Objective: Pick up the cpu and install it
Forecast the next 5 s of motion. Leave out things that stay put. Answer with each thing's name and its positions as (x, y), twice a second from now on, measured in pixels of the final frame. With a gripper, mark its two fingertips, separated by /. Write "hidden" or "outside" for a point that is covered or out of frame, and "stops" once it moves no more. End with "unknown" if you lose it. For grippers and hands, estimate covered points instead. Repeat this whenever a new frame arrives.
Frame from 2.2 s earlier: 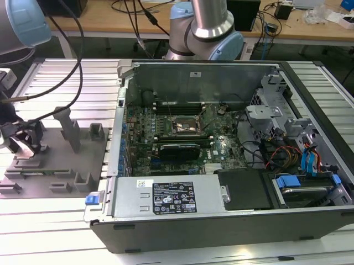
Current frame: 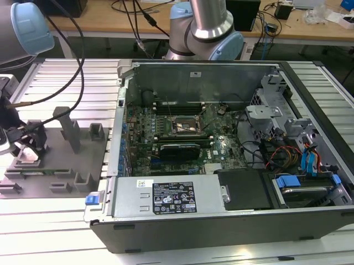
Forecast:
square silver CPU: (29, 156) (29, 156) (29, 156) (29, 156) (28, 155) (24, 151) (20, 145) (15, 139) (9, 132) (5, 124) (1, 116)
gripper: (43, 156)/(22, 156) (44, 156)/(20, 156) (44, 157)/(21, 157) (46, 156)/(22, 158) (43, 156)/(24, 157) (39, 151)/(20, 152) (36, 146)/(16, 147) (31, 140)/(11, 141) (26, 133)/(5, 134) (22, 126)/outside (16, 117)/outside

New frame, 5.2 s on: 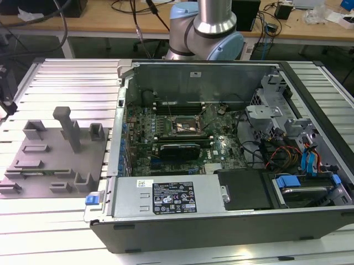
square silver CPU: (0, 113) hidden hidden hidden hidden (2, 85) (14, 85) (27, 85) (39, 85) (48, 85) (59, 85)
gripper: (15, 115)/outside (11, 110)/outside (8, 105)/outside (3, 98)/outside (0, 88)/outside (21, 88)/outside (38, 87)/(13, 88) (51, 87)/(25, 88) (59, 87)/(33, 88) (67, 87)/(42, 88) (80, 87)/(55, 88)

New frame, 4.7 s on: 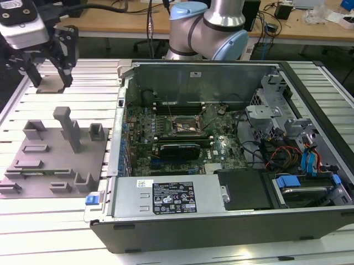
square silver CPU: (51, 85) (65, 85) (83, 84) (99, 84) (110, 84) (122, 84) (131, 84) (140, 84) (149, 84) (156, 84) (161, 84)
gripper: (72, 87)/(47, 88) (84, 87)/(59, 88) (104, 86)/(80, 87) (116, 86)/(92, 87) (127, 86)/(103, 87) (137, 86)/(113, 87) (144, 86)/(120, 87) (152, 86)/(128, 86) (162, 86)/(138, 86) (170, 85)/(146, 86) (173, 85)/(149, 86)

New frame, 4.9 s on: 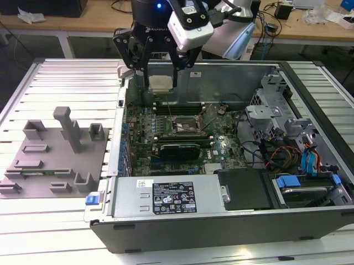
square silver CPU: (160, 84) (163, 86) (167, 87) (171, 89) (176, 93) (180, 97) (185, 100) (196, 104) (195, 103) (195, 102) (193, 101)
gripper: (173, 85)/(149, 86) (174, 86)/(150, 87) (179, 89)/(156, 89) (183, 91)/(160, 92) (188, 95)/(166, 95) (192, 99)/(170, 99) (197, 101)/(176, 101) (207, 104)/(186, 104) (206, 105)/(186, 105) (204, 102)/(185, 102) (203, 101)/(184, 101)

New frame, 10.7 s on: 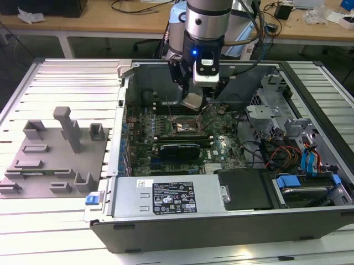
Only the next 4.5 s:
gripper: (203, 106)/(186, 99) (203, 106)/(187, 99) (202, 107)/(188, 98) (202, 108)/(190, 98) (202, 109)/(191, 98) (201, 109)/(192, 98) (200, 110)/(193, 98) (200, 111)/(194, 99) stops

